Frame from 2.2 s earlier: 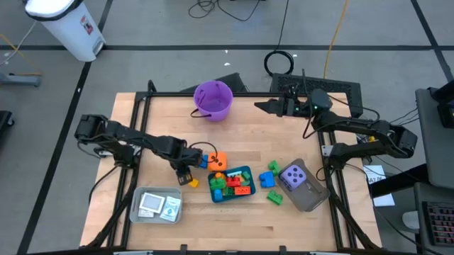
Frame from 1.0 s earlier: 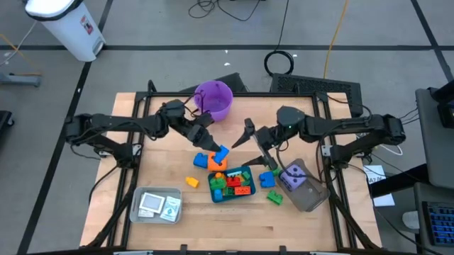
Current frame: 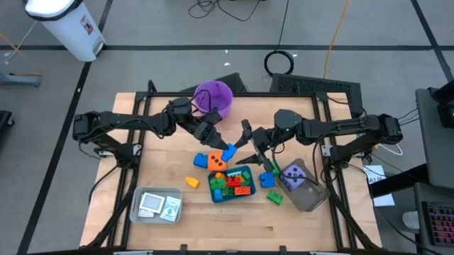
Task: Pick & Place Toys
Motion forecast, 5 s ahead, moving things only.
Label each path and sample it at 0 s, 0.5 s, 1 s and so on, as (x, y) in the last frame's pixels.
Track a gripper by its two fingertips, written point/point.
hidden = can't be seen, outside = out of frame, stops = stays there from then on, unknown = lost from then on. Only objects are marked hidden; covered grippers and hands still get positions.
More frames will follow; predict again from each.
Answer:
small blue block: (228, 152) (228, 150) (231, 148) (242, 162) (234, 168) stops
robot's left gripper: (230, 151)/(228, 149) (230, 150)/(228, 149) (230, 139)/(225, 137) (225, 110)/(218, 109) (213, 123)/(200, 123) (199, 153)/(183, 154) (182, 158)/(164, 159) (192, 149)/(181, 156) (191, 142)/(192, 153) (191, 157)/(193, 167) (194, 157)/(194, 167)
robot's right gripper: (236, 164)/(230, 152) (232, 155)/(232, 153) (235, 153)/(235, 152) (244, 165)/(244, 165) (233, 174)/(233, 174) (230, 174)/(231, 172) (217, 168)/(219, 164) (214, 145)/(211, 143) (218, 154)/(217, 147) (238, 153)/(238, 144) (241, 159)/(242, 151)

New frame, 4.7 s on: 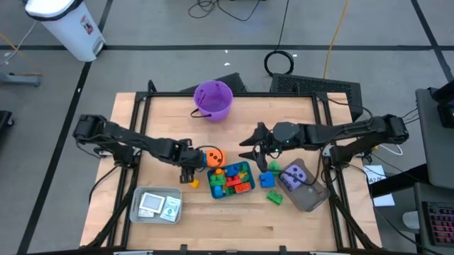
large blue block: (200, 160) (200, 161) (200, 161) (201, 160) (201, 160) (201, 158) (197, 142) (207, 143) (219, 159) (231, 174) (225, 188)
robot's left gripper: (193, 158)/(194, 168) (197, 156)/(196, 166) (202, 155)/(201, 166) (202, 152)/(200, 167) (201, 154)/(199, 169) (201, 154)/(202, 165) (194, 137)/(197, 147) (212, 137)/(215, 148) (228, 159)/(230, 171) (231, 171)/(232, 183) (223, 182)/(224, 195)
robot's right gripper: (239, 155)/(240, 145) (241, 159)/(242, 151) (240, 159)/(241, 151) (240, 159)/(241, 151) (240, 159)/(241, 151) (240, 160)/(241, 152) (240, 161)/(241, 154) (238, 156)/(240, 149) (260, 148)/(263, 141) (268, 146)/(271, 139) (265, 149)/(268, 144)

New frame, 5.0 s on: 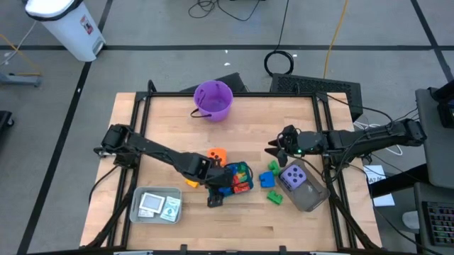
green block: (275, 168) (275, 168) (275, 168) (275, 168) (275, 168) (275, 168) hidden hidden hidden hidden (255, 145)
robot's left gripper: (223, 182)/(224, 195) (223, 179)/(225, 193) (221, 177)/(222, 191) (216, 159)/(218, 173) (222, 136)/(222, 151) (221, 136)/(221, 152) stops
robot's right gripper: (265, 149)/(268, 144) (265, 153)/(268, 147) (265, 153)/(268, 147) (263, 153)/(265, 147) (262, 140)/(261, 133) (262, 174)/(263, 167) (270, 164)/(275, 159) (271, 166)/(279, 160) (271, 166)/(276, 161) (270, 164)/(271, 163) (253, 144)/(254, 144)

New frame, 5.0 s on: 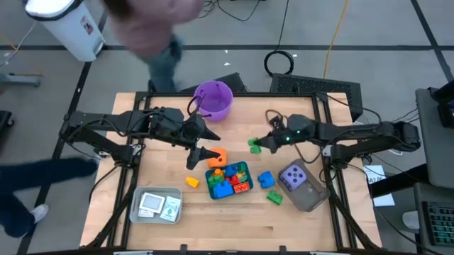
green block: (255, 145) (249, 166) (245, 181) stops
robot's left gripper: (220, 139)/(220, 154) (221, 135)/(221, 149) (221, 133)/(222, 148) (221, 133)/(221, 148) (221, 134)/(221, 149) (221, 136)/(221, 151) (219, 120)/(212, 135) (209, 105)/(203, 119) (217, 135)/(216, 145) (219, 151)/(220, 165) (219, 150)/(221, 163)
robot's right gripper: (253, 144)/(254, 144) (247, 163)/(247, 163) (242, 180)/(242, 180) (243, 183)/(243, 182) (233, 169)/(233, 167) (234, 152)/(232, 151) (242, 131)/(240, 129) (235, 136)/(236, 131) (240, 143)/(242, 138) (239, 145)/(241, 141) (239, 146)/(241, 142)

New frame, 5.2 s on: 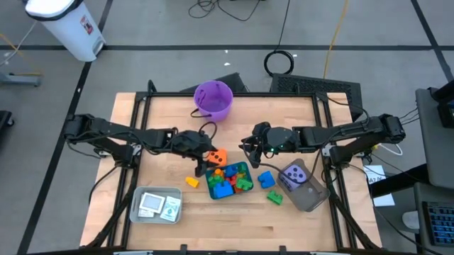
orange foam die: (217, 157) (217, 157) (217, 157) (217, 157) (217, 157) (217, 157) (217, 157) (217, 157) (217, 157) (216, 149) (216, 125)
robot's left gripper: (218, 152)/(220, 165) (215, 149)/(216, 166) (216, 149)/(218, 166) (217, 148)/(219, 165) (218, 149)/(219, 166) (214, 150)/(215, 167) (214, 152)/(215, 169) (214, 153)/(215, 169) (214, 151)/(215, 167) (215, 147)/(218, 161) (213, 118)/(218, 132)

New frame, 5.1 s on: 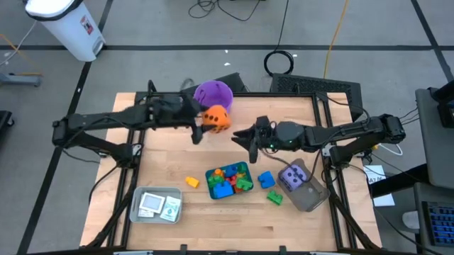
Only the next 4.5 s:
orange foam die: (216, 119) (217, 104) (219, 89) (221, 75) (225, 76) (227, 78) (229, 83) (231, 87) (231, 92) (230, 102)
robot's left gripper: (213, 111)/(218, 126) (208, 96)/(211, 111) (211, 80)/(212, 87) (214, 71)/(211, 69) (221, 75)/(217, 71) (222, 79)/(218, 76) (224, 92)/(220, 88) (225, 96)/(221, 93) (225, 98)/(220, 96) (224, 111)/(219, 109)
robot's right gripper: (232, 139)/(234, 135) (251, 95)/(251, 93) (274, 84)/(267, 74) (241, 101)/(252, 75) (232, 94)/(244, 71) (233, 90)/(245, 68) (235, 93)/(246, 71) (241, 95)/(252, 72) (238, 102)/(246, 79) (234, 114)/(240, 91)

